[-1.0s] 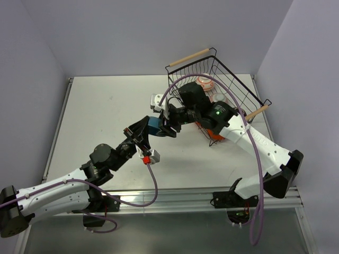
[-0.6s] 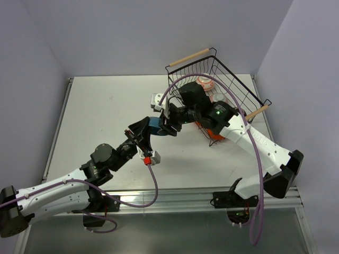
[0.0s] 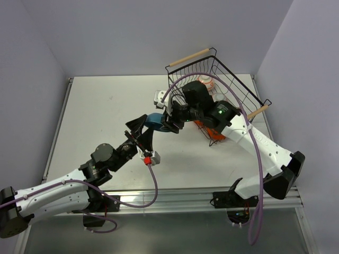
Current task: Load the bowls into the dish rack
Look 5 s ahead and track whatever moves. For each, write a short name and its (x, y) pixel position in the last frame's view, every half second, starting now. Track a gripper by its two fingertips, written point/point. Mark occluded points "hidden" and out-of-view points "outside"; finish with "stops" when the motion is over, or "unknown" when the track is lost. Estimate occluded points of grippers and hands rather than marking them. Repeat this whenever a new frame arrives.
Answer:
blue bowl: (158, 123) (169, 108) (187, 88) (202, 71) (199, 74) (194, 80) (192, 83) (190, 86) (189, 89) (189, 91) (189, 93)
robot's left gripper: (147, 115)/(154, 126) (143, 113)/(153, 129) (145, 108)/(159, 127) (136, 98)/(155, 105) (124, 97)/(142, 97) (122, 100)/(139, 98) (121, 102)/(138, 99) (120, 103)/(137, 100) (119, 103)/(136, 100) (117, 102)/(133, 99) (117, 101)/(133, 97)
robot's right gripper: (160, 127)/(162, 116) (172, 113)/(175, 102) (190, 92)/(196, 82) (204, 78)/(209, 69) (202, 79)/(203, 70) (198, 84)/(197, 75) (196, 87)/(194, 78) (194, 88)/(192, 80) (192, 93)/(190, 84) (192, 96)/(188, 86) (193, 98)/(189, 86)

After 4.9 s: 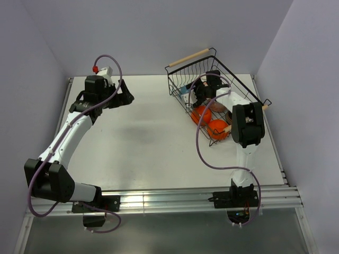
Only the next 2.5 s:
robot's left gripper: (117, 101)/(133, 97) (116, 100)/(132, 96) (116, 100)/(132, 96) (115, 100)/(131, 97) (112, 101)/(129, 100) (107, 112)/(125, 112)
robot's right gripper: (193, 98)/(189, 85) (195, 102)/(190, 90) (199, 105)/(193, 93) (198, 92)/(194, 79) (208, 60)/(221, 42) (209, 103)/(226, 94)

